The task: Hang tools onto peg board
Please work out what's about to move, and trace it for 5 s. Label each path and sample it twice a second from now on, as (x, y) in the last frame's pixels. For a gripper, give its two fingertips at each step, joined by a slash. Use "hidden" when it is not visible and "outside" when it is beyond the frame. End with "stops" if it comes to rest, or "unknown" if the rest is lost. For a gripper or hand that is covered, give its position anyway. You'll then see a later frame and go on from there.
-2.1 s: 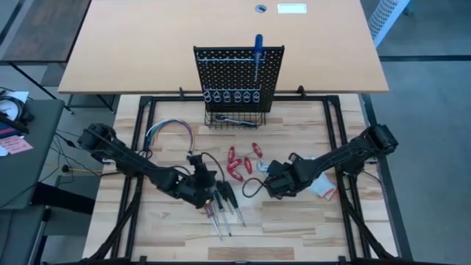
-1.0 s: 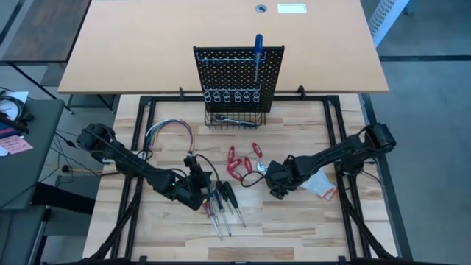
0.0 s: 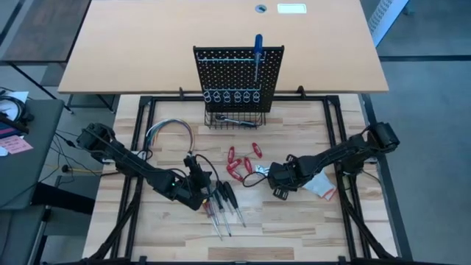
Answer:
adjustable wrench: (275, 174) (262, 158) (245, 133) (237, 122) stops
robot's left gripper: (212, 172)/(212, 172) (212, 172)/(212, 172) (212, 172)/(212, 172) (212, 172)/(212, 172) (212, 172)/(212, 172) (212, 172)/(212, 172) (212, 171)/(212, 171) (214, 192)/(214, 192) (220, 199)/(220, 199) (213, 191)/(213, 191) (214, 193)/(214, 193)
robot's right gripper: (278, 183)/(281, 175) (265, 174)/(269, 166) (249, 139)/(252, 131) (241, 126)/(243, 118) (241, 121)/(244, 110) (238, 140)/(239, 127) (255, 179)/(256, 165) (245, 220)/(248, 206) (243, 199)/(247, 187) (236, 202)/(240, 190) (231, 199)/(237, 188)

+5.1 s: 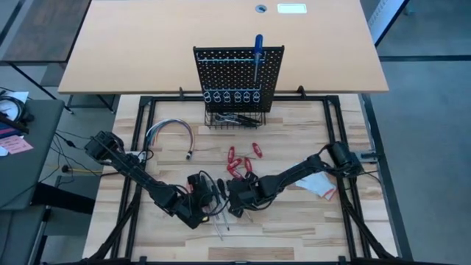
large black screwdriver: (238, 200) (244, 180) (252, 170) (253, 171) (252, 169) (252, 168) (250, 165) (240, 145) (217, 95) (210, 64) (210, 58)
robot's left gripper: (214, 193)/(214, 193) (219, 195)/(219, 195) (238, 187)/(239, 188) (255, 169)/(254, 181) (257, 169)/(256, 181) (257, 171)/(257, 176) (250, 167)/(250, 169) (240, 153)/(240, 154) (219, 110)/(220, 111) (206, 70)/(207, 71) (211, 69)/(211, 70)
robot's right gripper: (232, 198)/(237, 188) (241, 179)/(243, 174) (250, 175)/(250, 169) (251, 174)/(250, 167) (248, 170)/(248, 163) (248, 171)/(248, 164) (248, 173)/(248, 159) (258, 170)/(258, 150) (262, 181)/(262, 162) (254, 190)/(254, 171) (255, 192)/(255, 174)

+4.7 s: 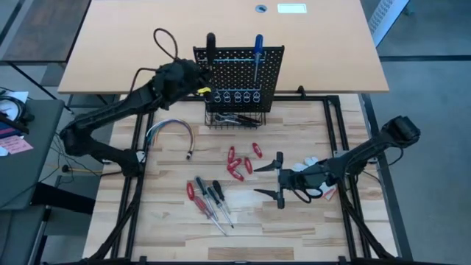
large black screwdriver: (210, 57) (210, 60) (204, 55) (203, 53) (205, 54) (201, 53) stops
robot's left gripper: (211, 70)/(211, 70) (209, 72)/(210, 73) (203, 68)/(204, 69) (202, 67)/(203, 67) (198, 66)/(203, 68) (197, 74)/(205, 79) (188, 87)/(195, 93) (198, 158)/(201, 167) stops
robot's right gripper: (254, 190)/(254, 171) (255, 192)/(255, 174) (255, 192)/(255, 173) (255, 192)/(255, 173) (255, 192)/(255, 173) (255, 192)/(255, 174) (256, 193)/(255, 175) (241, 193)/(243, 178) (217, 187)/(223, 175) (214, 190)/(221, 178) (218, 187)/(222, 178)

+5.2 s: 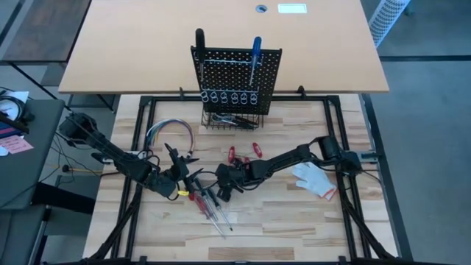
small black screwdriver: (227, 194) (232, 197) (232, 196) (232, 189) (238, 172) (242, 168) (243, 172) (241, 171) (235, 150) (217, 97) (210, 64)
robot's left gripper: (199, 159)/(203, 168) (199, 159)/(203, 168) (199, 159)/(203, 167) (199, 159)/(203, 167) (201, 162)/(205, 171) (237, 173)/(238, 183) (249, 170)/(251, 180) (249, 178)/(249, 179) (236, 155)/(236, 155) (219, 97)/(220, 97) (211, 72)/(211, 72)
robot's right gripper: (219, 185)/(221, 179) (222, 175)/(223, 173) (225, 194)/(230, 182) (226, 190)/(228, 185) (232, 169)/(233, 164) (241, 169)/(240, 163) (240, 174)/(239, 168) (239, 175)/(239, 167) (250, 163)/(251, 147) (250, 190)/(249, 174) (245, 196)/(245, 181)

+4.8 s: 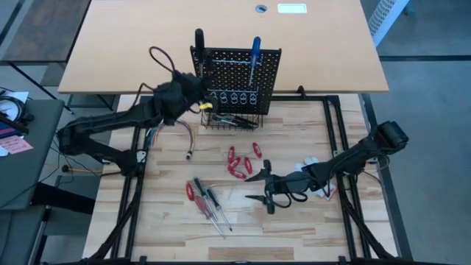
gray-handled screwdriver: (219, 208) (219, 208) (219, 208) (219, 208) (219, 208) (219, 208) (219, 208) (224, 199) (235, 182) (246, 172) (254, 168)
robot's left gripper: (211, 75)/(211, 75) (214, 70)/(214, 70) (212, 71)/(215, 73) (206, 80)/(213, 86) (203, 115)/(207, 123) (194, 154)/(198, 161) (189, 154)/(193, 160) (189, 154)/(193, 160) (189, 154)/(194, 161) (215, 164)/(218, 172) (248, 172)/(249, 180)
robot's right gripper: (245, 197)/(245, 182) (245, 196)/(244, 181) (245, 196)/(245, 181) (245, 194)/(245, 179) (246, 194)/(246, 180) (223, 192)/(226, 179) (209, 196)/(214, 185) (213, 196)/(216, 188) (222, 177)/(224, 172) (237, 162)/(239, 156) (250, 167)/(251, 160)

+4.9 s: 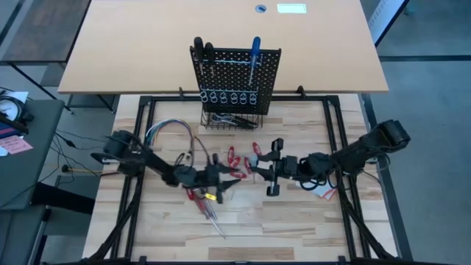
gray-handled screwdriver: (253, 167) (255, 170) (257, 172) (258, 173) (259, 173) (255, 159) (245, 131) (224, 63) (223, 54) (222, 57) (222, 60)
robot's left gripper: (241, 171)/(242, 179) (261, 175)/(261, 184) (259, 183)/(260, 191) (264, 175)/(265, 184) (265, 179)/(265, 182) (261, 174)/(261, 175) (243, 131)/(243, 131) (223, 77)/(223, 77) (223, 71)/(223, 71) (221, 71)/(222, 72) (219, 80)/(225, 85)
robot's right gripper: (250, 165)/(251, 158) (252, 170)/(253, 163) (254, 172)/(255, 164) (255, 171)/(256, 164) (256, 173)/(257, 166) (255, 169)/(260, 154) (268, 178)/(274, 161) (253, 191)/(257, 176) stops

